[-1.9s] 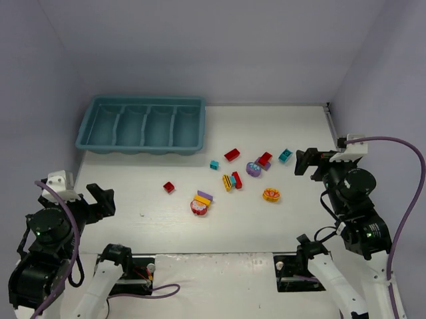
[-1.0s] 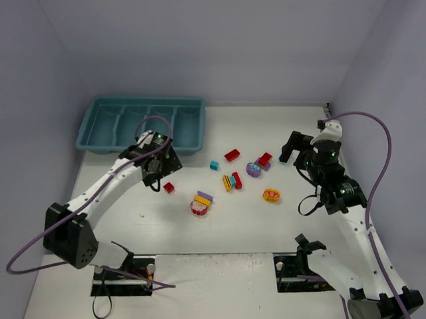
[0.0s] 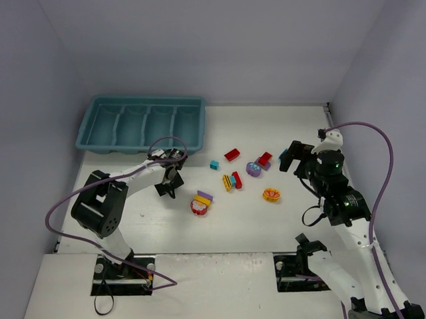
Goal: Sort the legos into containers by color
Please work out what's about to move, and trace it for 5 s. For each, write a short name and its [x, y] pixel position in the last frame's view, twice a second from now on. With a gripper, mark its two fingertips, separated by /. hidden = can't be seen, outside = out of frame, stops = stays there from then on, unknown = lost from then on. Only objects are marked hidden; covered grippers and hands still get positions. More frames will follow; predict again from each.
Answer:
small red square brick: [169, 187] [169, 187] [170, 187] hidden [98, 127] [108, 134] [108, 133] [108, 132] [108, 132] [108, 132] hidden
small teal square brick: [214, 165] [214, 165] [214, 165] [214, 165] [214, 165] [214, 165] [214, 165] [214, 165] [214, 165] [209, 153] hidden
robot's left gripper: [168, 192]/[176, 188] [167, 184]/[177, 178] [170, 184]/[172, 183] [117, 138]/[120, 136] [100, 125]/[103, 125] [96, 126]/[109, 121] [177, 137]/[191, 138] [210, 158]/[223, 160] [214, 162]/[221, 164] [209, 154]/[214, 155] [136, 110]/[140, 109]
robot's right gripper: [281, 155]/[306, 160] [279, 157]/[304, 161] [280, 158]/[304, 161] [265, 163]/[289, 162] [258, 165]/[280, 164] [258, 166]/[281, 166] [259, 167]/[282, 168] [260, 169]/[283, 170] stops

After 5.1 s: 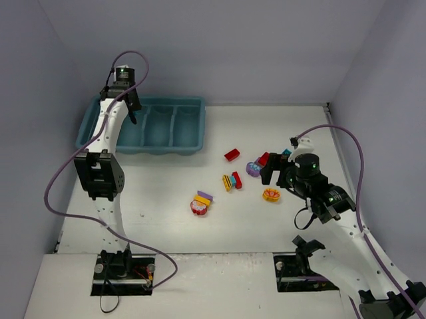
long red brick: [232, 155] [232, 155] [232, 155] [232, 155] [232, 155] hidden [100, 118] [102, 134] [104, 141] stops
robot's left gripper: [132, 110]/[136, 109] [124, 121]/[132, 118] [158, 114]/[172, 114] [230, 146]/[240, 153] [233, 154]/[234, 155] [187, 112]/[191, 113] [102, 112]/[106, 112] [97, 124]/[111, 121] [156, 112]/[172, 112] [208, 149]/[225, 152] [246, 162]/[262, 171]
robot's right gripper: [260, 171]/[284, 171] [260, 172]/[283, 172] [259, 172]/[282, 173] [261, 172]/[284, 172] [261, 173]/[284, 173] [259, 174]/[282, 174] [256, 175]/[278, 174] [253, 177]/[275, 176] [256, 173]/[275, 175] [267, 174]/[288, 183] [272, 171]/[292, 181]

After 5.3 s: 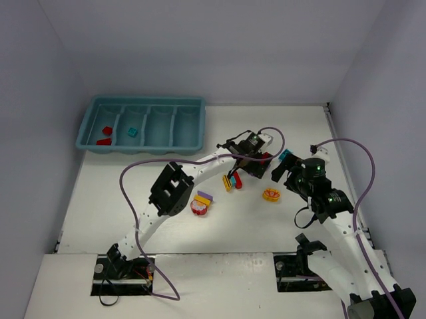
yellow oval patterned brick: [271, 195] [271, 195] [271, 195] [271, 195] [271, 195] [270, 195] [271, 195] [255, 160] [211, 127] [187, 132] [185, 135]
robot's left gripper: [248, 166]/[263, 175] [250, 166]/[260, 171] [192, 113]/[205, 115] [153, 114]/[164, 114] [151, 122]/[168, 121] [145, 100]/[164, 97] [150, 134]/[171, 131] [142, 158]/[163, 155] [140, 170]/[161, 166] [135, 174]/[156, 170] [135, 178]/[156, 173]
robot's right gripper: [273, 172]/[293, 182] [273, 173]/[293, 183] [270, 176]/[290, 184] [270, 178]/[290, 190] [267, 189]/[286, 200] [259, 195]/[279, 204] [263, 192]/[280, 199] [250, 164]/[263, 167] [193, 125]/[204, 120] [178, 130]/[188, 123] [187, 117]/[204, 109]

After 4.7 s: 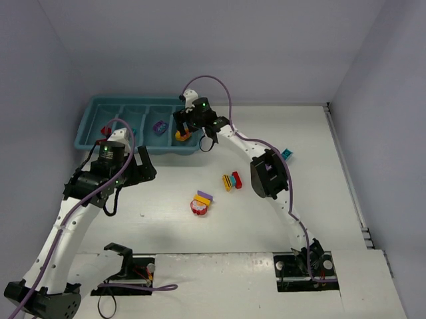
larger teal brick: [285, 156] [285, 156] [285, 156] [272, 150] [251, 140] [218, 145] [202, 155] [193, 160] [188, 160] [174, 149] hidden
robot's left gripper: [134, 177]/[155, 172] [137, 177]/[157, 172] [142, 174]/[162, 170] [142, 174]/[162, 170] [147, 172]/[167, 167] [170, 146]/[186, 142] [188, 154]/[203, 150] [191, 161]/[203, 158] [196, 164]/[201, 162] [152, 132]/[159, 130] [125, 110]/[131, 109]
robot's right gripper: [176, 126]/[191, 118] [211, 104]/[230, 101] [277, 136]/[294, 144] [281, 151]/[290, 157] [267, 146]/[273, 147] [208, 154]/[212, 150] [195, 164]/[198, 158] [191, 166]/[193, 160] [192, 169]/[195, 160] [210, 158]/[225, 139] [224, 170]/[243, 157]

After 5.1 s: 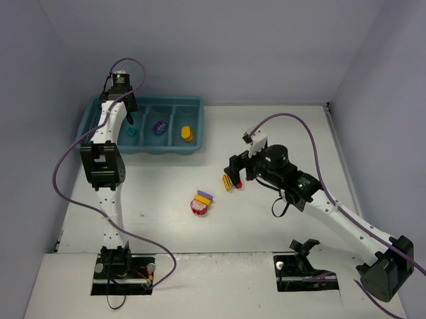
small teal square brick: [131, 132] [126, 145] hidden hidden hidden hidden hidden [126, 145] stops
red curved brick: hidden hidden [265, 159] [265, 159] [264, 159] [263, 156] [249, 127] [239, 139] stops
purple rectangular brick: hidden hidden [262, 164] [262, 164] [263, 164] [261, 161] [241, 134] [232, 148] stops
small yellow brick: hidden hidden hidden hidden hidden hidden [242, 124] [231, 137] stops
robot's left gripper: [125, 111]/[131, 110] [118, 115]/[134, 111] [142, 128]/[161, 125] [141, 150]/[160, 146] [143, 159]/[162, 155] [146, 158]/[165, 155] [178, 154]/[194, 151] [212, 150]/[227, 149] [222, 148]/[233, 146] [231, 143]/[232, 143] [230, 143]/[232, 143]
robot's right gripper: [224, 170]/[243, 157] [224, 173]/[243, 165] [247, 158]/[265, 161] [257, 153]/[270, 159] [261, 157]/[269, 161] [261, 156]/[266, 158] [245, 127]/[250, 126] [235, 140]/[239, 138] stops

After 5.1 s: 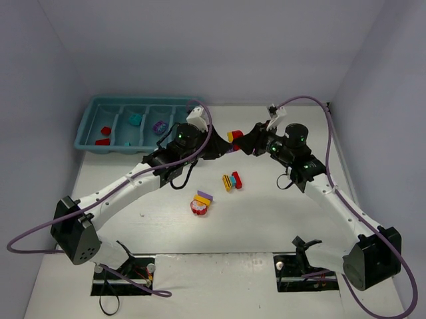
red curved brick: [238, 139] [239, 138] [242, 144] [241, 148] [232, 150] [224, 155] [222, 160] [221, 161] [226, 157] [239, 146] [243, 150]
purple rectangular brick: [230, 148] [216, 157] hidden [160, 118] [159, 123] [159, 124] hidden hidden hidden hidden hidden
small yellow brick: [230, 137] [231, 135] [234, 142] [234, 146] [224, 150] [217, 155] [215, 161] [214, 163] [209, 161] [193, 138] [191, 127]
robot's left gripper: [228, 145]/[229, 145] [207, 152]/[208, 152] [162, 109]/[163, 109] [154, 109]/[163, 108] [161, 114]/[176, 113] [208, 144]/[215, 152] [211, 154]/[215, 163] [216, 162]/[216, 164] [211, 168]/[212, 170] [188, 127]/[191, 128] [179, 114]/[188, 115]
robot's right gripper: [234, 140]/[238, 138] [235, 138]/[240, 137] [238, 146]/[242, 144] [237, 149]/[242, 147] [229, 154]/[233, 151] [221, 159]/[222, 155] [220, 165]/[220, 160] [219, 166]/[219, 161] [226, 160]/[226, 156] [238, 150]/[240, 146] [242, 154]/[244, 151]

